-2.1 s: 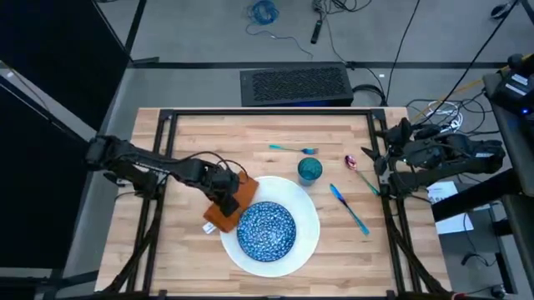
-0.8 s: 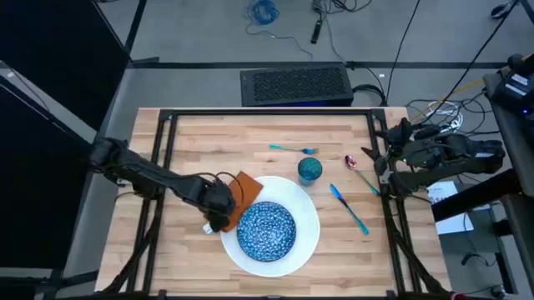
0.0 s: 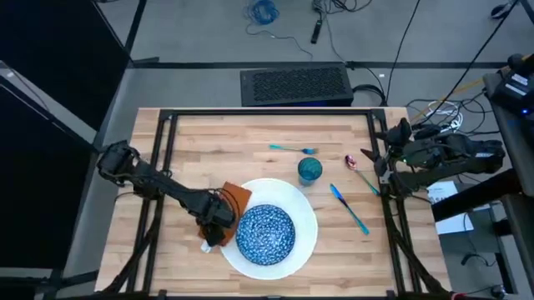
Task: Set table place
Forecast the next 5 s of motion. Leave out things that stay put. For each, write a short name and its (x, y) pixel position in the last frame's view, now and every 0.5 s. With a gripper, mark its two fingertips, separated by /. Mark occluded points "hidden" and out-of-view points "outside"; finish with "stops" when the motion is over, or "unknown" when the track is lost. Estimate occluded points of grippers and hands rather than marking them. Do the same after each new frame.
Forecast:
brown folded napkin: (225, 213) (224, 217) (224, 217) (224, 217) (224, 217) (224, 217) (224, 217) (224, 217) (223, 217) (217, 212) (204, 202)
left gripper: (220, 233)/(216, 236) (224, 223)/(219, 225) (221, 202)/(216, 205) (217, 197)/(214, 200) (214, 202)/(212, 206) (215, 201)/(212, 207) (219, 197)/(216, 205) (223, 196)/(220, 204) (225, 199)/(222, 204) (220, 199)/(217, 202) (209, 193)/(206, 197)

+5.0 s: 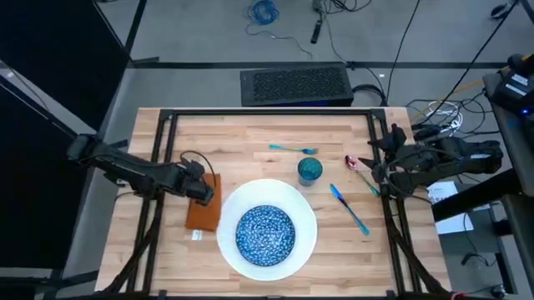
brown folded napkin: (204, 202) (204, 200) (204, 199) (204, 203) (203, 212) (203, 218) stops
left gripper: (209, 193)/(206, 197) (208, 202)/(205, 205) (208, 211)/(205, 214) (206, 221)/(202, 224) (203, 231)/(198, 234) (206, 228)/(201, 230) (233, 174)/(228, 171) (256, 142)/(250, 137) (274, 140)/(263, 140) (288, 141)/(272, 143) (291, 145)/(272, 145)
right gripper: (358, 158)/(368, 142) (358, 158)/(368, 142) (358, 158)/(368, 142) (358, 159)/(368, 143) (357, 160)/(367, 144) (355, 161)/(364, 145) (344, 160)/(355, 146) (336, 159)/(347, 144) (332, 155)/(343, 141) (329, 153)/(339, 139) (326, 154)/(337, 139)

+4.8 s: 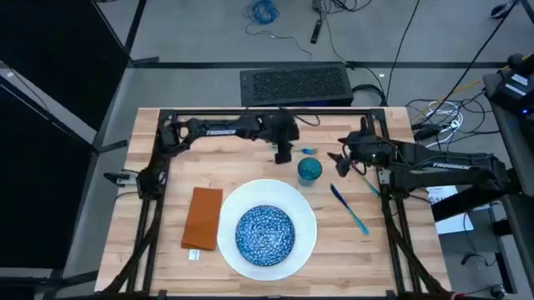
left gripper: (293, 146)/(274, 146) (289, 143)/(270, 143) (298, 149)/(281, 146) (303, 153)/(288, 149) (303, 154)/(287, 150) (303, 151)/(287, 148) (303, 148)/(287, 146) stops

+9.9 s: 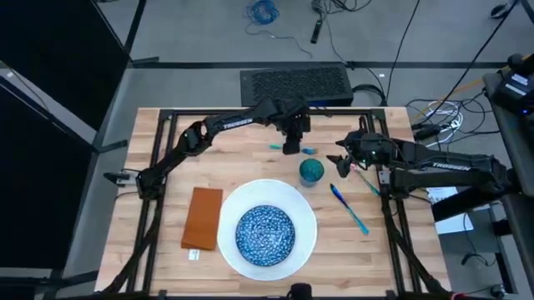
left gripper: (300, 143)/(286, 141) (294, 138)/(280, 137) (287, 126)/(273, 125) (284, 120)/(270, 120) (285, 120)/(271, 119) (286, 126)/(272, 125) (289, 135)/(274, 133) (292, 143)/(276, 141) (291, 138)/(275, 136) (278, 135)/(264, 135) (268, 138)/(254, 137)
right gripper: (326, 156)/(335, 142) (326, 150)/(333, 144) (324, 151)/(327, 148) (318, 151)/(320, 148) (314, 151)/(315, 148) (314, 146)/(316, 143) (319, 136)/(321, 133) (324, 126)/(326, 123) stops

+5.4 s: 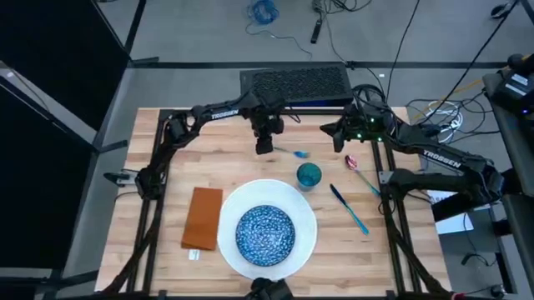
left gripper: (272, 141)/(258, 140) (275, 138)/(260, 139) (271, 136)/(257, 135) (268, 130)/(254, 130) (267, 133)/(254, 132) (271, 136)/(257, 135) (272, 131)/(257, 131) (265, 125)/(250, 126) (257, 118)/(243, 121) (249, 118)/(234, 120) (248, 118)/(232, 122)
right gripper: (320, 128)/(322, 126) (318, 129)/(320, 127) (322, 129)/(324, 127) (327, 127)/(329, 125) (326, 127)/(329, 125) (326, 127)/(329, 125) (325, 131)/(328, 128) (322, 139)/(325, 137) (319, 148)/(322, 145) (310, 156)/(313, 153) (291, 152)/(294, 149)

